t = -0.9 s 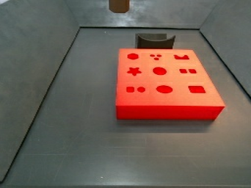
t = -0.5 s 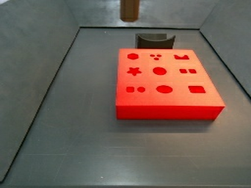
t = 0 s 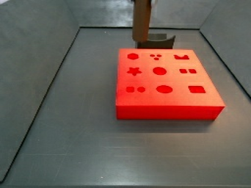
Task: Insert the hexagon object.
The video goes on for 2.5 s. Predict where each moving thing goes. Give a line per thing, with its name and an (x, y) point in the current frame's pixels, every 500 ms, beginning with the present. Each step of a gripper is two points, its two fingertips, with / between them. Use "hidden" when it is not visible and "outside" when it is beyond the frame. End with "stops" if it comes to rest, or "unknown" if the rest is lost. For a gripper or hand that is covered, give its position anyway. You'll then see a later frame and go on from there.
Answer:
brown hexagonal peg: (142, 18) (136, 30) (135, 36) (134, 42) (132, 48) (129, 51)
red block with shaped holes: (166, 83) (166, 83) (166, 83) (166, 83) (163, 81) (160, 80)
robot gripper: (133, 2)/(152, 7) (128, 23)/(143, 28) (127, 30)/(142, 35) (127, 37)/(141, 42) (126, 45)/(138, 50) (123, 48)/(135, 53)

